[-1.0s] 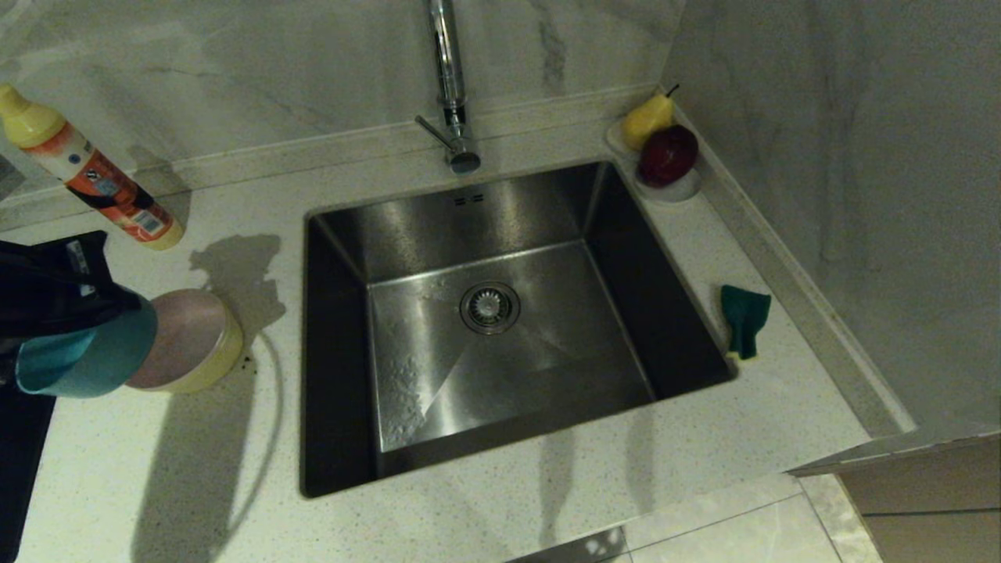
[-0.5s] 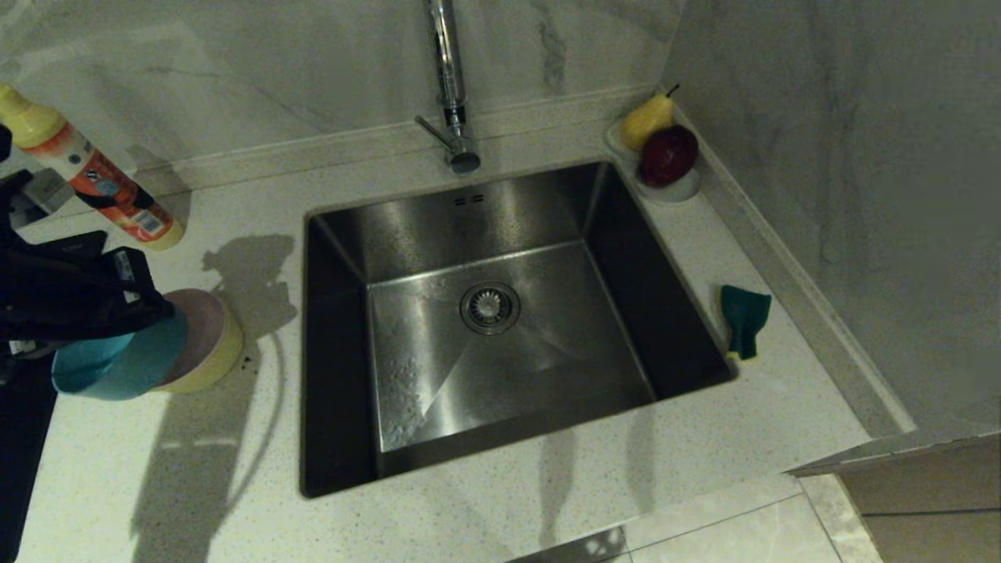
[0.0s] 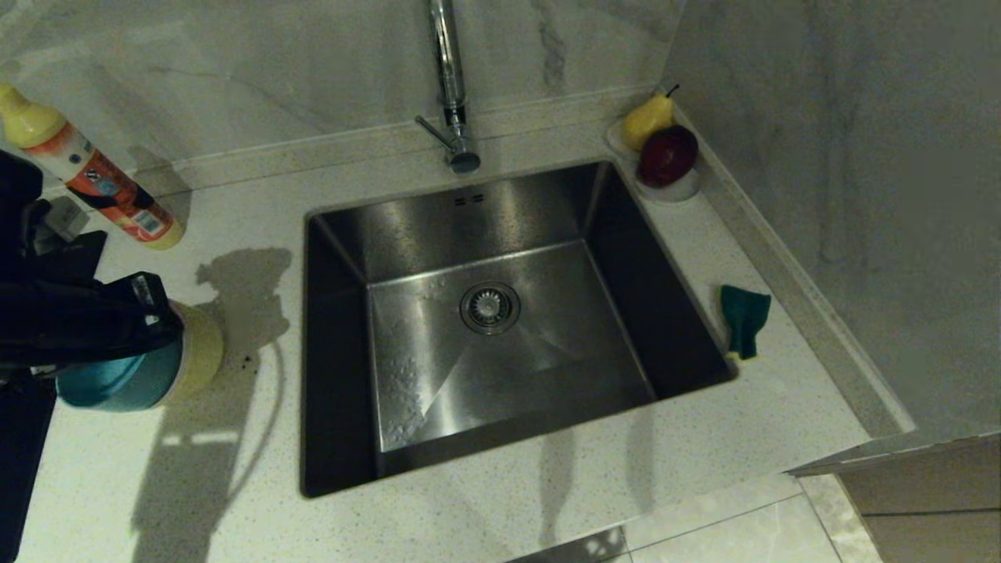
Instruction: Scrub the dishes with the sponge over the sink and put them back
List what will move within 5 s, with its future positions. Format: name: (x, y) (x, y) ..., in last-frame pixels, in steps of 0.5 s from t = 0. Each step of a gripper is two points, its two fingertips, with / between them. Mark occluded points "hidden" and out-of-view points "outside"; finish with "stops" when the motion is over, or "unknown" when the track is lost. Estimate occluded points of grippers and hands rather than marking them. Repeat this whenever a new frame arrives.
blue bowl: (119, 360) (134, 343) (141, 347) (143, 355) (135, 358) stops
robot's left gripper: (170, 328)/(172, 328) (174, 306)/(175, 306) (182, 317)/(183, 317) (185, 322)/(186, 322) (178, 329)/(179, 328) (166, 336)/(168, 335) (149, 337)/(181, 326) (107, 310)/(183, 283) (67, 245)/(134, 221) (137, 150)/(138, 149) (14, 121)/(16, 120)

